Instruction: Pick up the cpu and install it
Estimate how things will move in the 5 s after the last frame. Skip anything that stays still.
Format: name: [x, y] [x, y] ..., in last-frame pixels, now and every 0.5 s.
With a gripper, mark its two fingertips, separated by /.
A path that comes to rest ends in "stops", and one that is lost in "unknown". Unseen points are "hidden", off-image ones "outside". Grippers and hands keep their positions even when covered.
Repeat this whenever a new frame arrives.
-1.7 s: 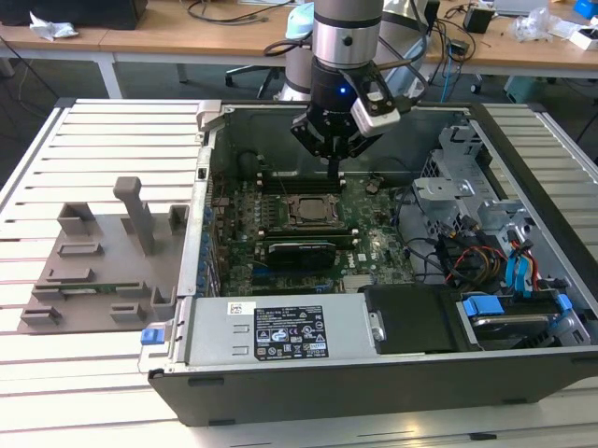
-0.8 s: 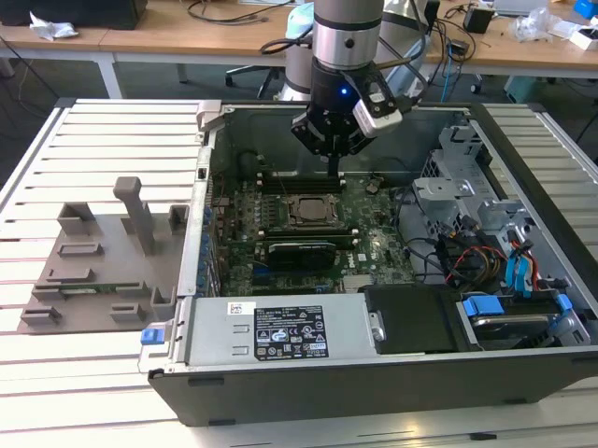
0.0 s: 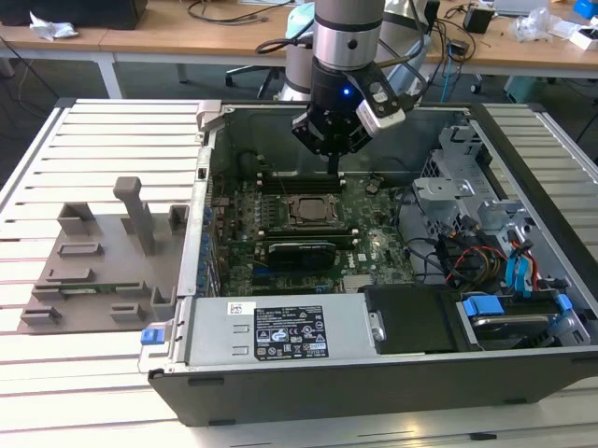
gripper: [331, 172]/[331, 172] [328, 172]/[327, 172] [327, 172]/[327, 172] [317, 173]/[317, 173] [307, 173]/[307, 173] [303, 173]/[303, 173] [297, 173]/[297, 173] [295, 173]/[295, 173] [294, 173]/[293, 173] stops

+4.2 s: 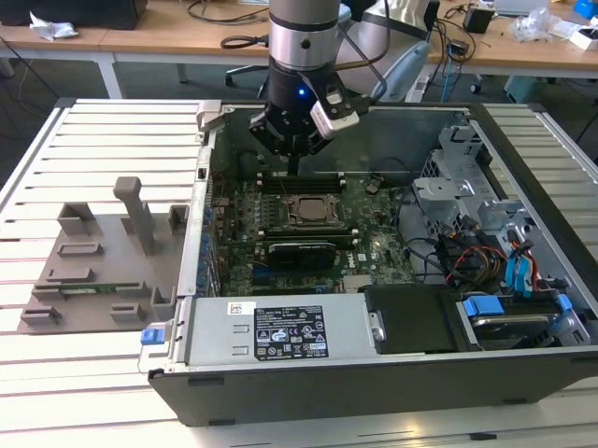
gripper: [293, 173]/[293, 173] [291, 174]/[291, 174] [288, 174]/[287, 174] [285, 174]/[284, 174] [282, 174]/[281, 174] [278, 175]/[277, 175] [269, 176]/[269, 176] [268, 176]/[267, 176] [268, 172]/[267, 172] stops

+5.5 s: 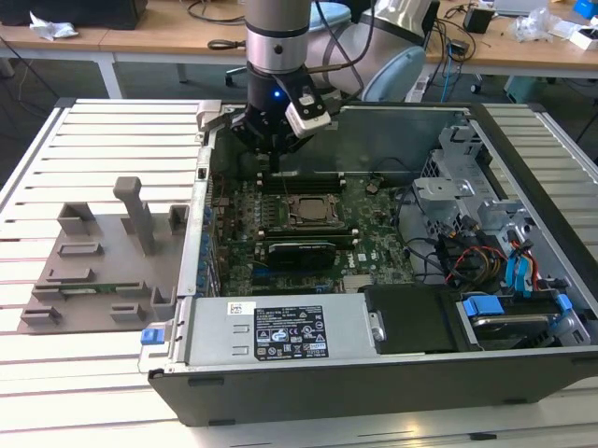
metal CPU socket lever: [283, 179] [290, 181] [297, 184] [304, 186] stops
gripper: [275, 171]/[275, 171] [280, 171]/[280, 171] [286, 171]/[286, 171] [291, 171]/[290, 171] [295, 171]/[295, 171] [300, 171]/[300, 171] [302, 171]/[302, 171] stops

